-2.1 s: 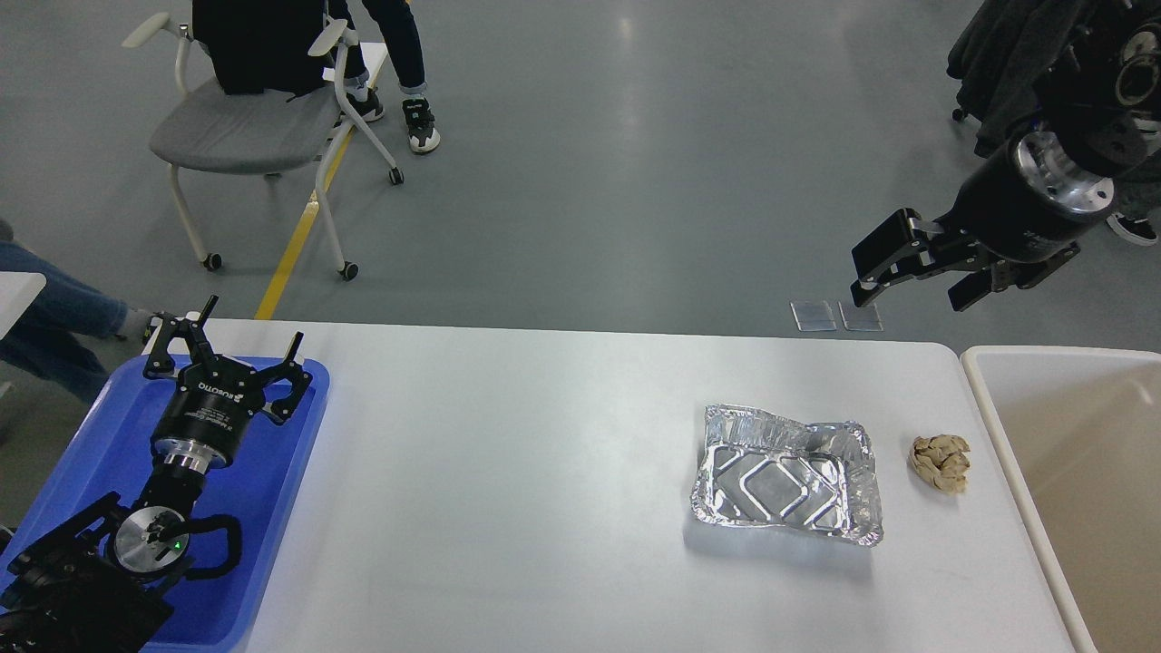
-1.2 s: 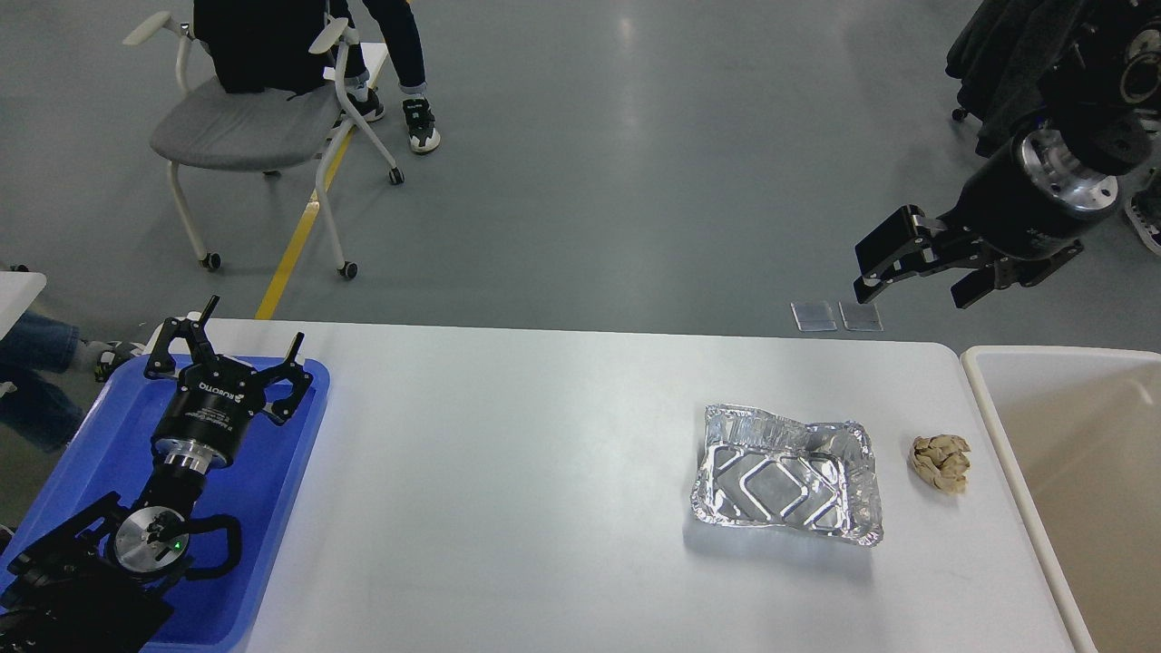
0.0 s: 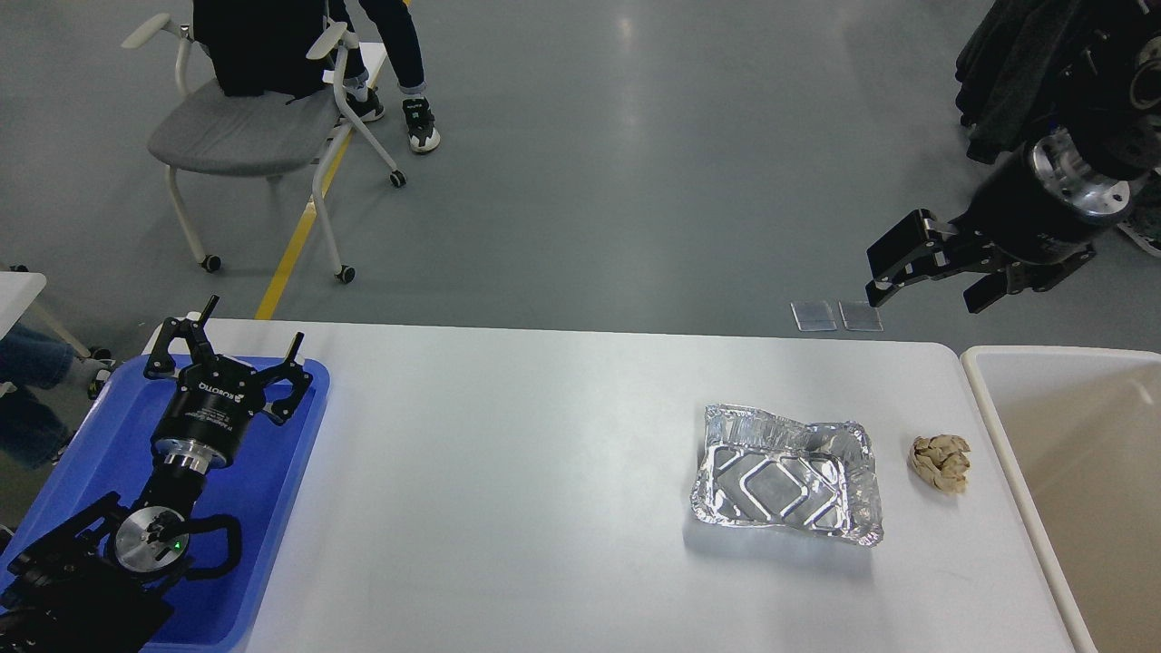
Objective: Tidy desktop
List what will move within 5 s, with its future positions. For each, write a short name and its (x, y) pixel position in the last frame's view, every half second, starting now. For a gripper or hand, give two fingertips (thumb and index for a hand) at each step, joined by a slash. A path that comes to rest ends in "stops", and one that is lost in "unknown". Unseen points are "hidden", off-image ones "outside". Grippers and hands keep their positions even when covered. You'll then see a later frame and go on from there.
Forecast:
hand on the right: outside outside outside outside outside outside outside (26, 12)/(38, 35) (57, 22)/(77, 41) (125, 46)/(142, 64) (159, 66)/(180, 84)
robot's right gripper: (859, 292)/(946, 300) (861, 297)/(948, 304) (866, 340)/(950, 348) (857, 416)/(937, 424) (821, 436)/(892, 444) (818, 458)/(887, 469) (826, 445)/(894, 457) (839, 468)/(907, 482) (840, 470)/(904, 485) (847, 484)/(864, 490) (856, 482)/(856, 482)

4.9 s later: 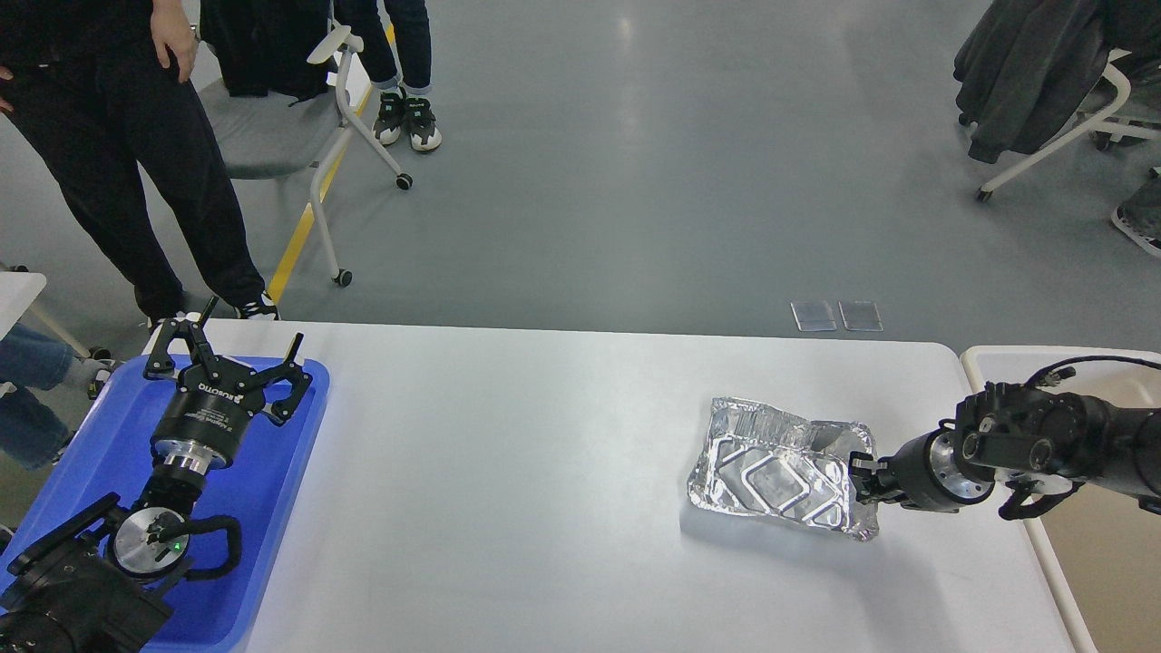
aluminum foil tray: (782, 468) (790, 439) (813, 393) (849, 335) (870, 273) (933, 251) (1089, 287) (1148, 341) hidden (1152, 404) (1142, 432)
hand on the left: (11, 74)/(11, 109) (39, 74)/(28, 106) (74, 97)/(47, 124) (101, 129)/(65, 147) (87, 185)/(53, 200) (108, 182)/(81, 196) (135, 148)/(109, 159) (140, 144)/(115, 156) (170, 163)/(157, 178) (250, 160)/(249, 176) (248, 162)/(249, 180)
hand on the right: (163, 65)/(181, 82) (128, 73)/(167, 99) (129, 94)/(165, 126) (146, 128)/(175, 161) (170, 191)/(190, 225) (201, 204)/(209, 219) (232, 136)/(238, 156) (231, 118)/(236, 134) (254, 125)/(261, 140) (245, 131)/(238, 152) (246, 128)/(239, 149)
robot's right gripper: (855, 485)/(855, 485) (863, 461)/(863, 461) (900, 400)/(900, 400) (940, 335)/(940, 335) (961, 251)/(961, 251) (1029, 240)/(1029, 240) outside outside outside outside outside

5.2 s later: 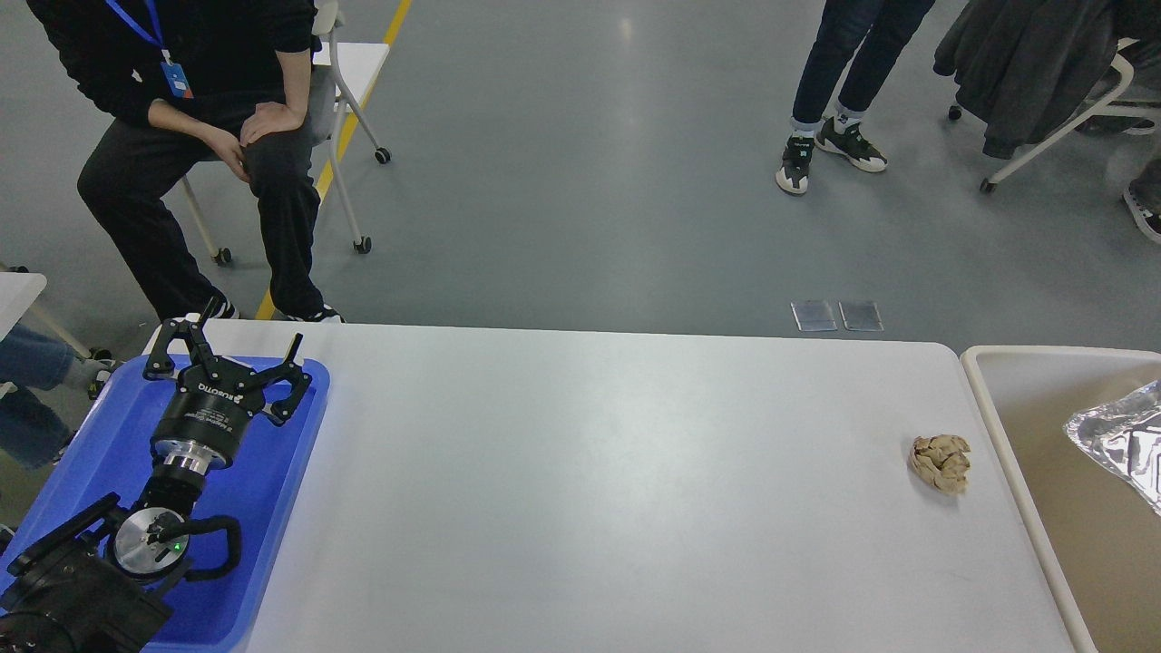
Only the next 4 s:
robot's right gripper: outside outside outside outside outside (1121, 336)/outside (1030, 307)/(1120, 333) (947, 260)/(1045, 266) (905, 254)/(1008, 250)

